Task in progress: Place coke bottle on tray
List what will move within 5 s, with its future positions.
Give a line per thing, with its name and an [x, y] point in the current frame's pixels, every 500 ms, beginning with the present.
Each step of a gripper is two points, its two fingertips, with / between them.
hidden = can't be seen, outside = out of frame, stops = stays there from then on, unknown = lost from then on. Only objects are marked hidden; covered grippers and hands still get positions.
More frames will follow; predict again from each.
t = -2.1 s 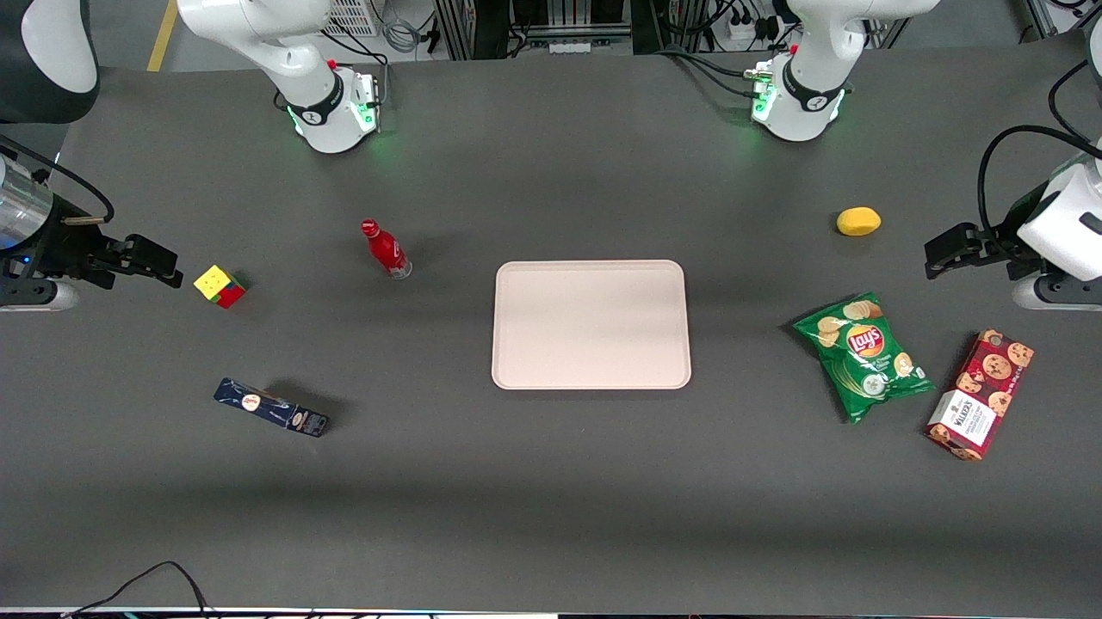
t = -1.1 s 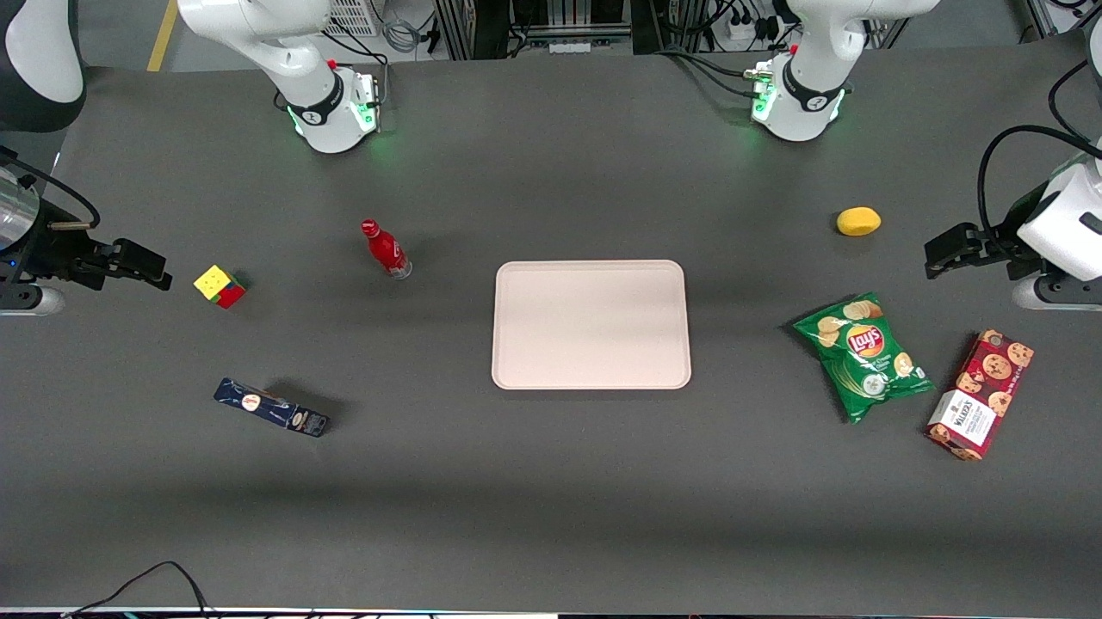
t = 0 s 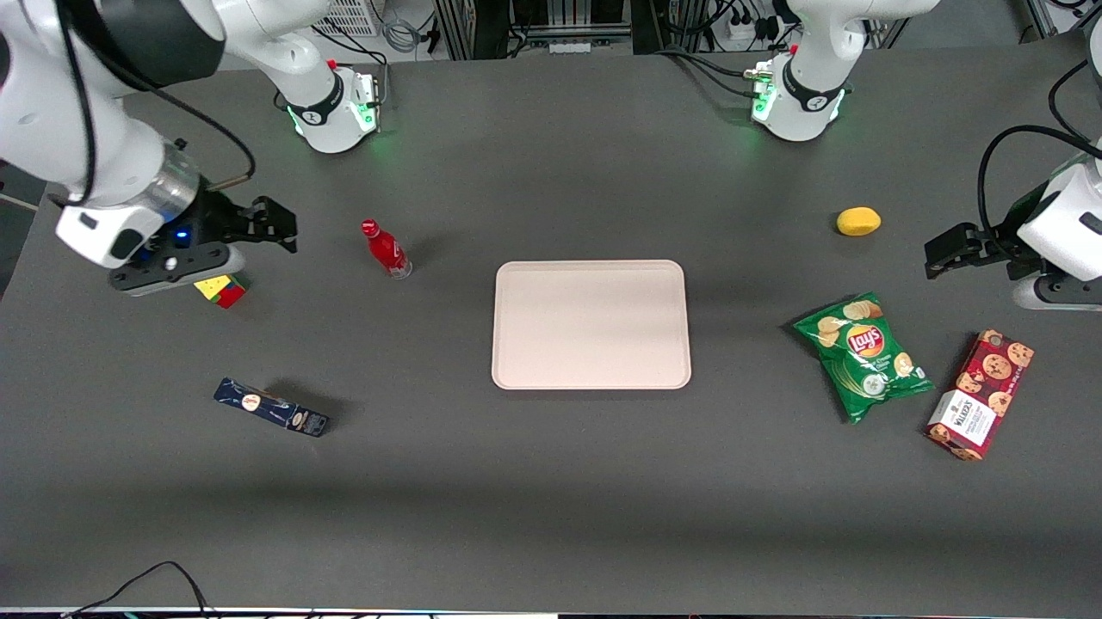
gripper: [230, 264]/[292, 248] [286, 245]/[348, 229] [316, 263]/[371, 250] [339, 248]/[388, 234] [344, 238]/[391, 225] [346, 241]/[392, 227] [348, 240]/[394, 227] [351, 240]/[395, 228] [367, 239]/[382, 234] [369, 238]/[384, 233] [341, 216]/[360, 211]

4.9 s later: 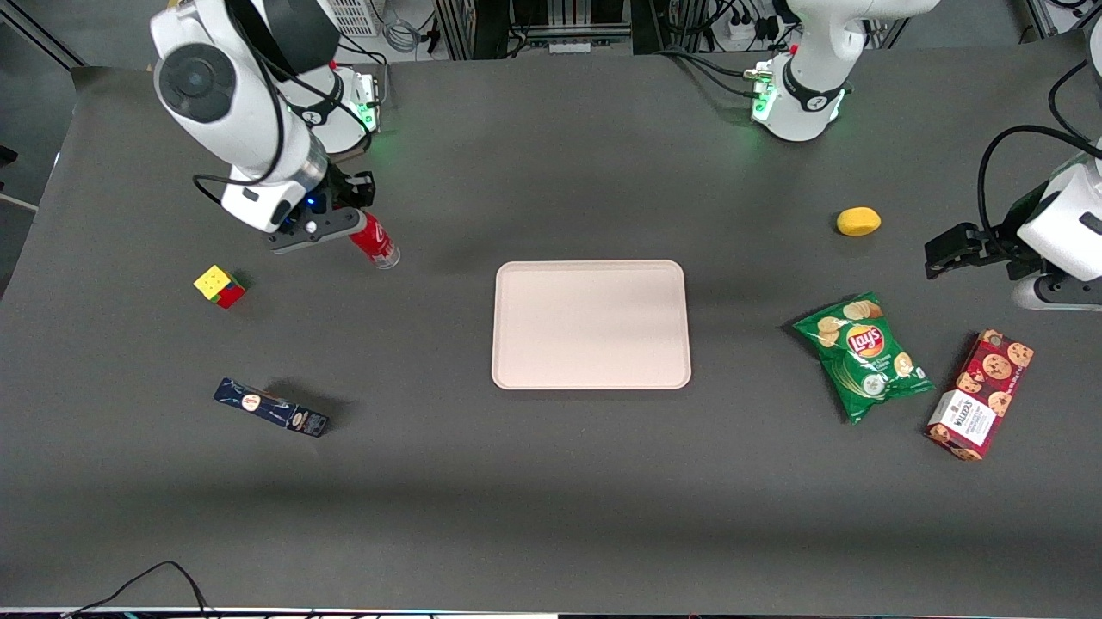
red coke bottle: [370, 237] [414, 228] [458, 219] [490, 242] [512, 293] [518, 308] stops
gripper: [344, 219]/[362, 214] [335, 209]/[354, 204] [420, 184]/[440, 181] [491, 229]/[510, 227] [506, 279]/[524, 277] [507, 295]/[524, 294] [509, 301]/[525, 300] [504, 302]/[531, 300] [494, 303]/[545, 300] [486, 293]/[542, 282] [305, 253]/[372, 242]

